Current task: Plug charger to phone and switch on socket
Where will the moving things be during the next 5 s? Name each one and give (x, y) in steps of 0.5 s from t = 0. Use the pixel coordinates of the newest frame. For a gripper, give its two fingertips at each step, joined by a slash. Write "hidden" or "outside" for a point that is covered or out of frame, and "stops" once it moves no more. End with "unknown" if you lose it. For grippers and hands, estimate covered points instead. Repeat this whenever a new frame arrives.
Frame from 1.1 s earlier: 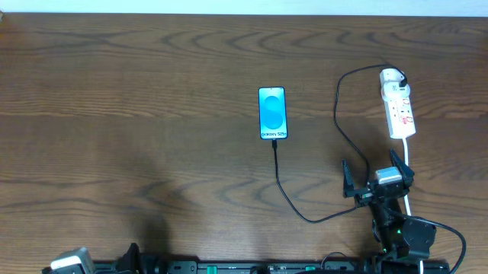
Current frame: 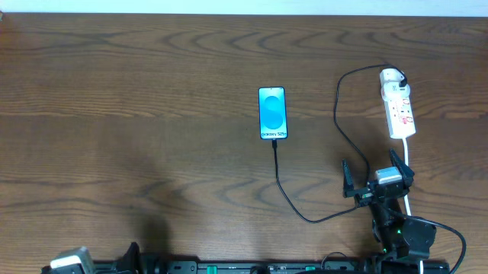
robot's left gripper: (85, 256)/(135, 244) (90, 216)/(137, 206) (100, 192)/(144, 183) (111, 174)/(152, 167) (123, 163)/(161, 158) (125, 157)/(164, 155) stops
robot's right gripper: (344, 161)/(386, 150) (344, 161)/(386, 150) (344, 161)/(386, 150) (344, 161)/(386, 150) (344, 161)/(386, 150) (344, 161)/(386, 150) (344, 161)/(386, 150) (344, 161)/(386, 150) (344, 161)/(386, 151) (344, 161)/(386, 151) (356, 156)/(398, 155)

